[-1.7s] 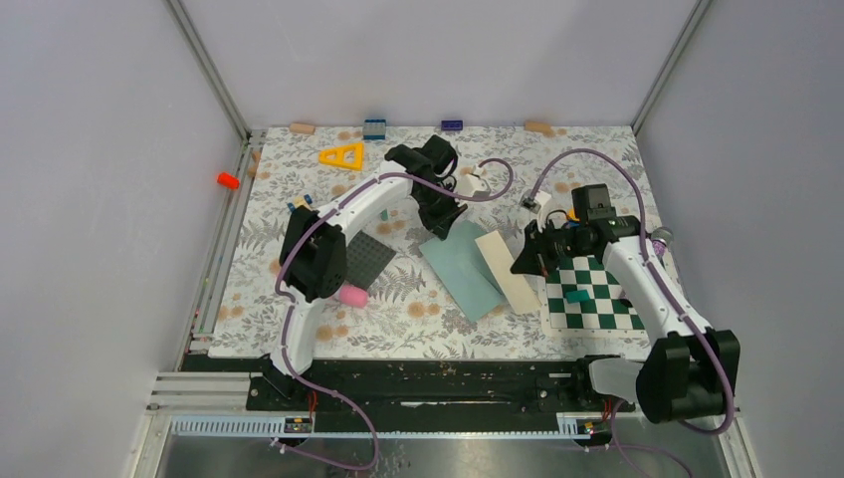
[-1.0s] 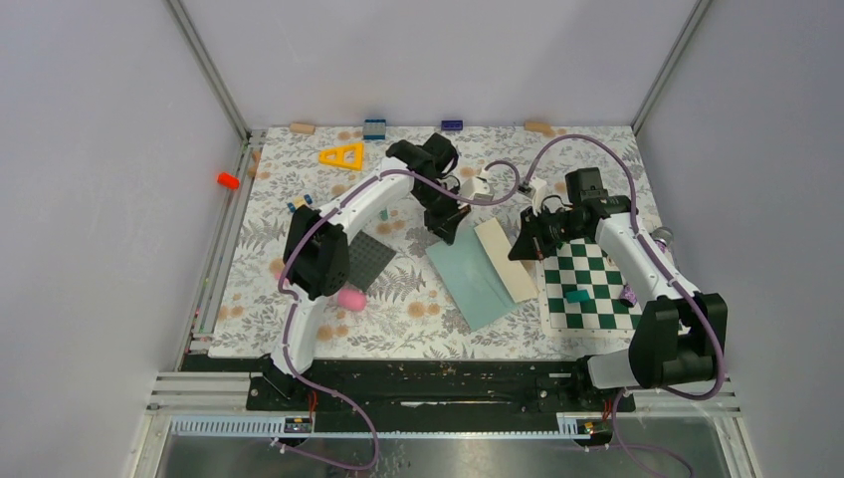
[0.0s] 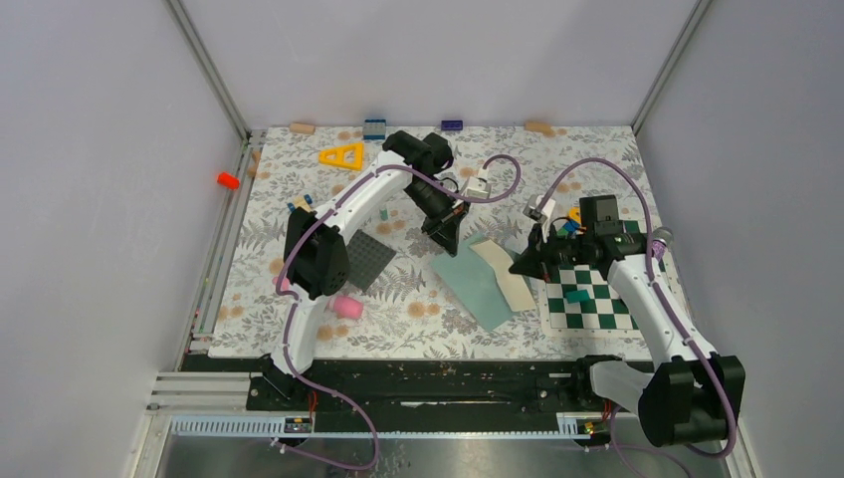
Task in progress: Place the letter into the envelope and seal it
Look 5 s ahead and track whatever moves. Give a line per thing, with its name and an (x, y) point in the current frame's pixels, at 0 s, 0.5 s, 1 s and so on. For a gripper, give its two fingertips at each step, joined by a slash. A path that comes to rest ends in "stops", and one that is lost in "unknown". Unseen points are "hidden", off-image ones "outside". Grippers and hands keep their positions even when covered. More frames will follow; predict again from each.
robot's right gripper: (510, 268)/(510, 268) (509, 263)/(509, 263) (510, 275)/(510, 275) (510, 277)/(510, 277) (508, 272)/(508, 272) (505, 274)/(505, 274) (499, 274)/(499, 274) (493, 273)/(493, 273) (493, 277)/(493, 277) stops

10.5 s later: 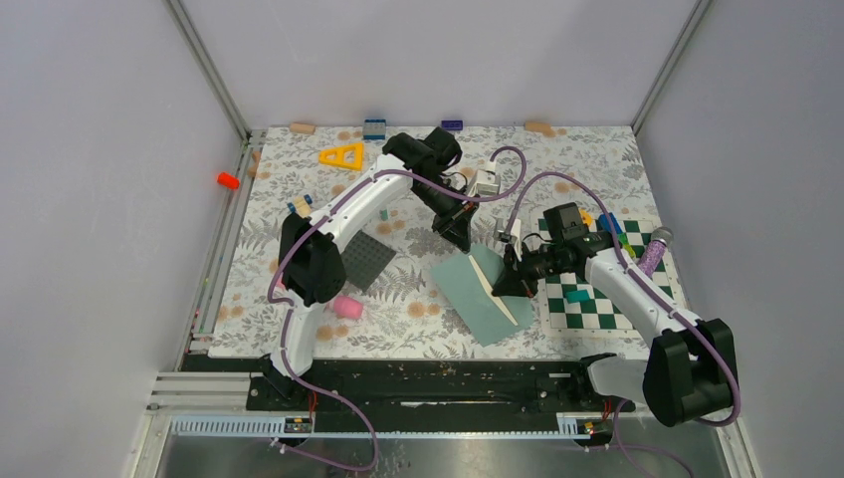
teal envelope: (483, 293) (483, 293) (483, 293) (483, 293) (483, 293) (482, 295) (482, 300) (483, 305) (484, 297) (491, 270) (481, 250)
cream folded letter: (481, 296) (481, 294) (480, 294) (480, 294) (480, 294) (479, 295) (479, 301) (480, 306) (482, 298) (490, 268) (477, 251)
robot's left gripper: (470, 250)/(470, 251) (470, 250)/(470, 251) (470, 250)/(470, 251) (470, 250)/(470, 251) (470, 250)/(470, 251) (468, 252)/(468, 253) (470, 258)/(470, 258) (472, 261)/(472, 262) (471, 244)/(467, 268) (424, 179)/(440, 206) (369, 154)/(399, 170)
robot's right gripper: (492, 292)/(492, 292) (492, 291)/(492, 291) (491, 292)/(491, 292) (491, 292)/(491, 292) (493, 292)/(495, 282) (507, 275)/(511, 260) (498, 265)/(502, 253) (489, 270)/(490, 263) (489, 267)/(489, 267) (502, 232)/(502, 232) (500, 216)/(500, 216)

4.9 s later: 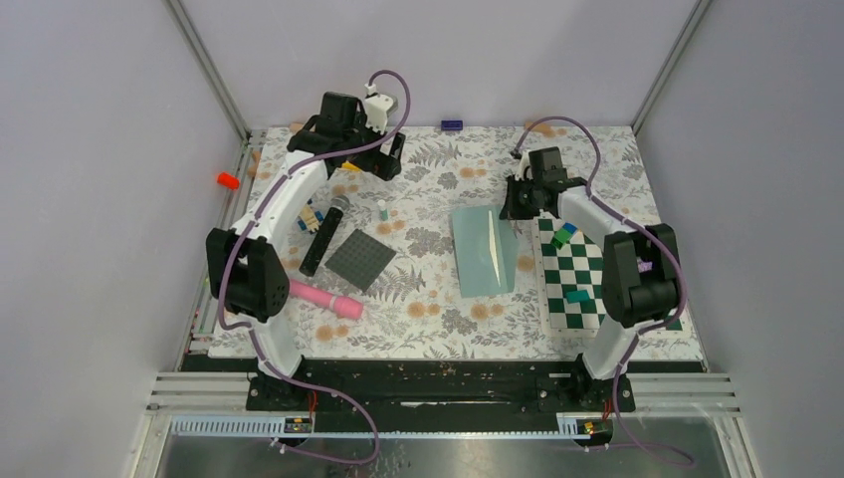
teal envelope: (484, 250) (463, 251) stops
cream folded letter: (480, 251) (459, 250) stops
green glue stick: (384, 213) (384, 213) (384, 213) (384, 213) (384, 213) (384, 213) (384, 213) (395, 209) (417, 202) (449, 211) (468, 216)
robot's left gripper: (370, 153)/(400, 170) (366, 165)/(397, 179) (366, 169)/(396, 183) (367, 173)/(397, 186) (375, 192)/(394, 202) (383, 202)/(393, 208) (380, 202)/(391, 209) (381, 206)/(385, 208) (410, 194)/(414, 197) (443, 209)/(445, 209) (455, 207)/(456, 207)
robot's right gripper: (501, 217)/(501, 217) (486, 221)/(486, 221) (484, 219)/(485, 219) (481, 213)/(493, 212) (502, 188)/(517, 185) (522, 197)/(538, 193) (523, 201)/(538, 197) (522, 203)/(537, 199) (488, 228)/(502, 217) (473, 242)/(484, 221) (472, 240)/(481, 216)

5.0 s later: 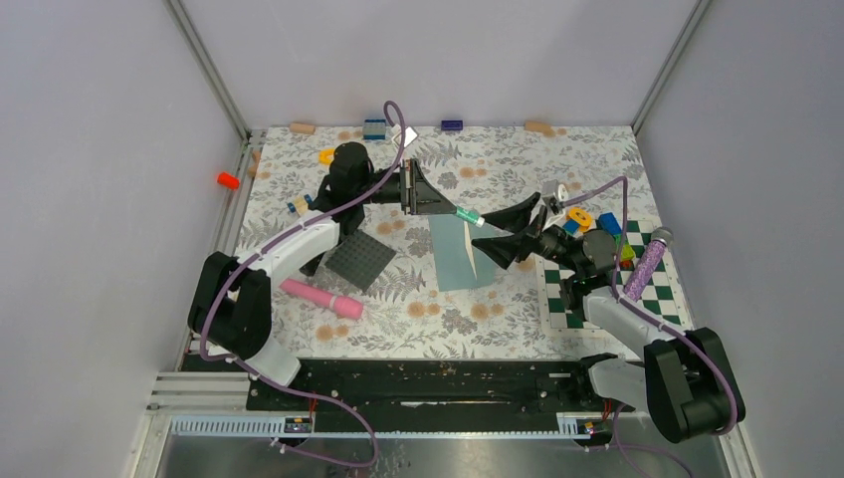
green glue stick: (470, 217) (475, 223) (475, 222) (474, 226) (466, 230) stops
robot's left gripper: (455, 207)/(456, 208) (461, 214)/(462, 214) (463, 215)/(463, 215) (462, 218)/(465, 221) (437, 200)/(444, 212) (443, 224)/(447, 239) (449, 236)/(450, 244) (447, 237)/(447, 241) (444, 230)/(446, 245) (446, 230)/(448, 241) (447, 233)/(447, 237)
robot's right gripper: (472, 239)/(481, 216) (473, 232)/(479, 217) (475, 227)/(477, 222) (473, 231)/(475, 225) (472, 237)/(473, 231) stops

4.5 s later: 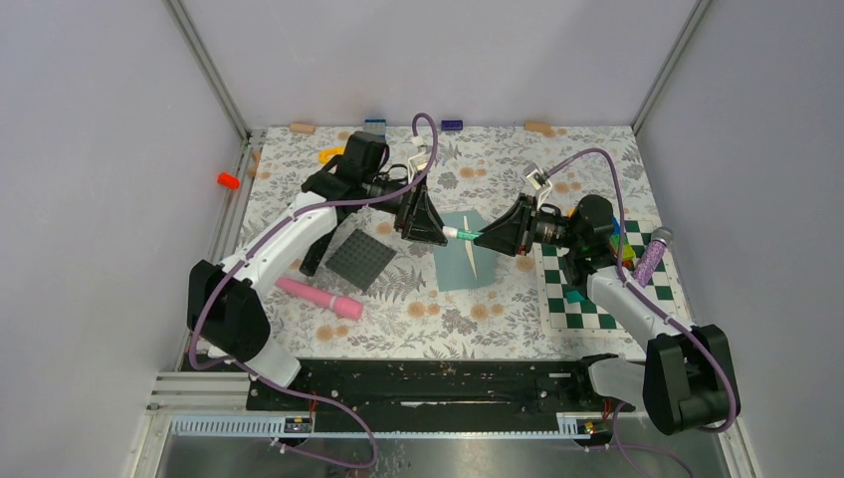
green glue stick: (467, 235) (467, 236) (468, 236) (474, 233) (476, 231) (476, 231) (489, 221) (511, 218) (495, 242) (472, 253) (472, 257)
white glue stick cap: (450, 232) (442, 227) (426, 228) (393, 236) hidden hidden (350, 267) stops
robot's left gripper: (447, 230)/(448, 241) (446, 233)/(447, 236) (430, 230)/(431, 234) (367, 245)/(370, 250) (345, 267)/(349, 271) (342, 258)/(355, 274) (359, 205)/(379, 233) (396, 222)/(422, 237) (420, 213)/(437, 215) (458, 227)/(460, 241) (469, 254)/(467, 270)
robot's right gripper: (474, 238)/(475, 234) (475, 239)/(475, 235) (475, 240)/(476, 236) (483, 236)/(484, 232) (484, 236)/(485, 231) (484, 236)/(485, 231) (493, 230)/(495, 225) (527, 215)/(533, 210) (502, 242)/(506, 237) (480, 256)/(481, 252) (479, 259)/(479, 257)

